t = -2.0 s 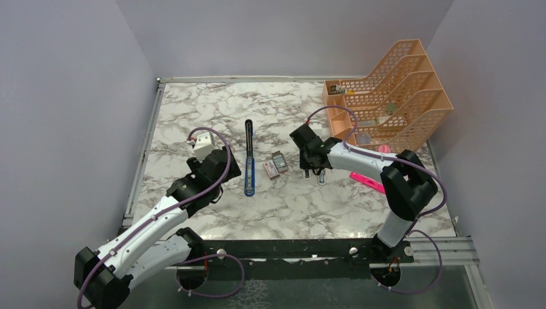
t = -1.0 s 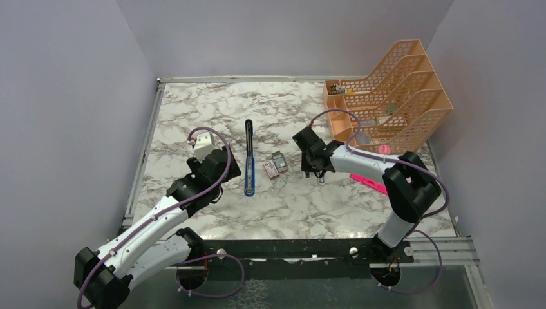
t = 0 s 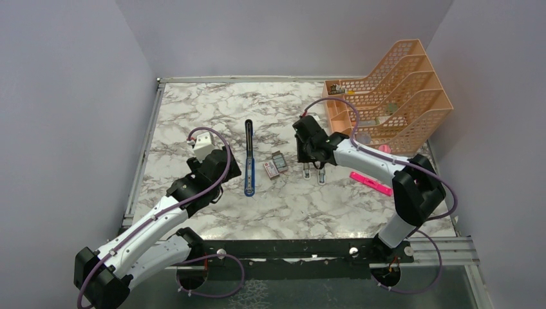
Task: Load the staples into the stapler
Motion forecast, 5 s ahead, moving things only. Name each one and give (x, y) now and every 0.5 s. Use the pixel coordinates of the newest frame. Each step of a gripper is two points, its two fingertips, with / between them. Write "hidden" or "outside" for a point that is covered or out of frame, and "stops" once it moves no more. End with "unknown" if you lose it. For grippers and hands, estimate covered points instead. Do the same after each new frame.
robot's right gripper: (299, 157)/(303, 157) (275, 161)/(280, 159) (278, 165)/(284, 163) (278, 165)/(282, 164) (279, 164)/(284, 162) (277, 160)/(283, 159) (277, 162)/(283, 160) (278, 162)/(281, 161) (277, 157)/(281, 156) (293, 179)/(297, 177) (297, 193)/(304, 189)

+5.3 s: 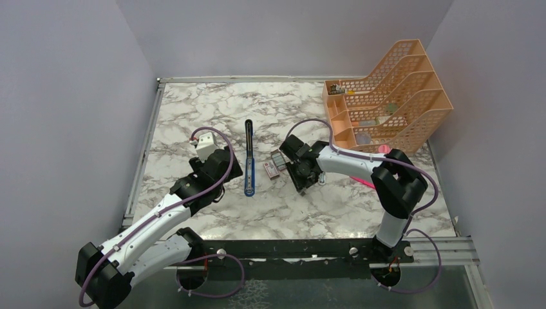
strip of staples: (303, 193) (303, 193) hidden hidden hidden hidden (322, 174) stops
robot's right gripper: (299, 190)/(306, 187) (301, 191)/(309, 188) (304, 196)/(312, 193) (304, 196)/(309, 194) (305, 195)/(308, 194) (314, 173)/(317, 173) (321, 168)/(325, 168) stops

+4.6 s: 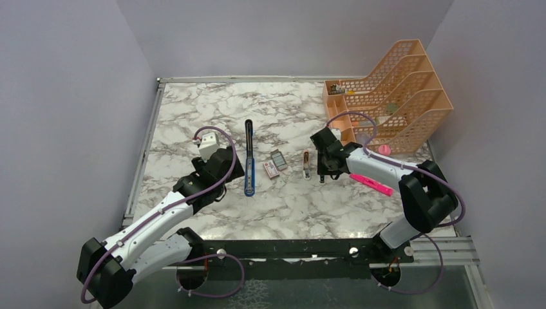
robot's right gripper: (322, 171)/(325, 171) (321, 171)/(325, 171) (321, 171)/(325, 171) (321, 170)/(324, 170) (321, 172)/(324, 172) (321, 171)/(324, 171) (321, 171)/(324, 171) (321, 172)/(325, 172) (321, 172)/(324, 172) (319, 172)/(326, 173) (309, 158)/(321, 158)

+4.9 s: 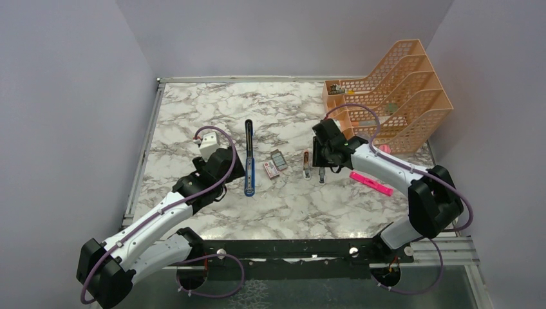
robot's left gripper: (217, 171)/(239, 164) (240, 168)/(260, 165) (267, 174)/(280, 173) (283, 180)/(294, 178) (299, 176)/(303, 175) (305, 175)/(305, 175) (306, 176)/(306, 176) (306, 176)/(306, 176) (306, 176)/(306, 176) (300, 175)/(301, 175) (287, 167)/(289, 166)
robot's right gripper: (314, 162)/(323, 163) (297, 141)/(313, 140) (301, 152)/(310, 151) (303, 152)/(308, 152) (303, 153)/(308, 153) (304, 154)/(309, 154) (307, 161)/(312, 161) (306, 169)/(311, 168) (306, 177)/(311, 176) stops

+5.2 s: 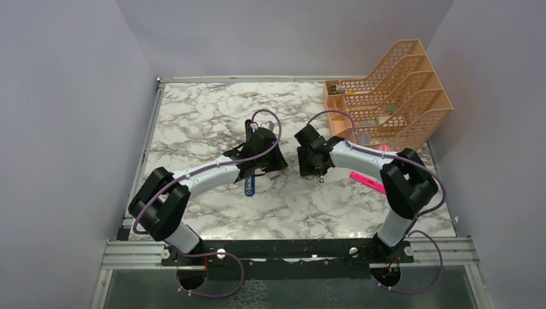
small pink stapler: (309, 172) (309, 172) (309, 172) (305, 167) (297, 158) (297, 158) hidden hidden hidden hidden hidden
robot's left gripper: (283, 165)/(286, 164) (274, 163)/(281, 162) (252, 161)/(269, 159) (243, 163)/(261, 160) (245, 163)/(264, 161) (257, 164)/(276, 164) (297, 174)/(305, 173) (307, 178)/(315, 176) (313, 178)/(317, 177) stops
robot's right gripper: (303, 174)/(314, 173) (302, 168)/(314, 168) (302, 175)/(314, 174) (300, 167)/(307, 166) (291, 155)/(304, 155) (313, 134)/(328, 135) (314, 148)/(324, 148) (317, 158)/(326, 157) stops

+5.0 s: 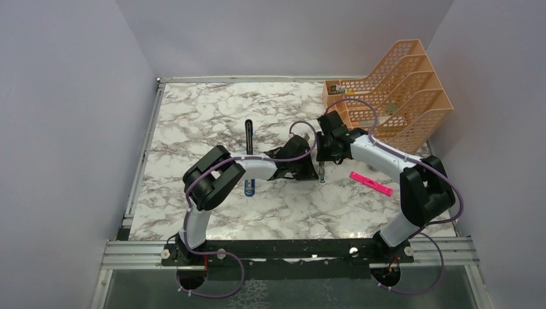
robot's left gripper: (316, 177)/(317, 177) (318, 176)/(319, 176) (319, 176)/(319, 176) (319, 176)/(319, 176) (315, 177)/(316, 177) (306, 170)/(309, 170) (296, 169)/(300, 168) (291, 170)/(295, 169) (280, 160)/(290, 158) (235, 160)/(250, 155) (231, 186)/(237, 183)
robot's right gripper: (318, 159)/(324, 159) (320, 161)/(325, 161) (322, 168)/(327, 168) (322, 177)/(327, 177) (321, 181)/(326, 181) (320, 180)/(329, 180) (320, 173)/(328, 173) (322, 178)/(327, 178) (317, 165)/(330, 165) (290, 152)/(306, 151) (247, 127)/(264, 126)

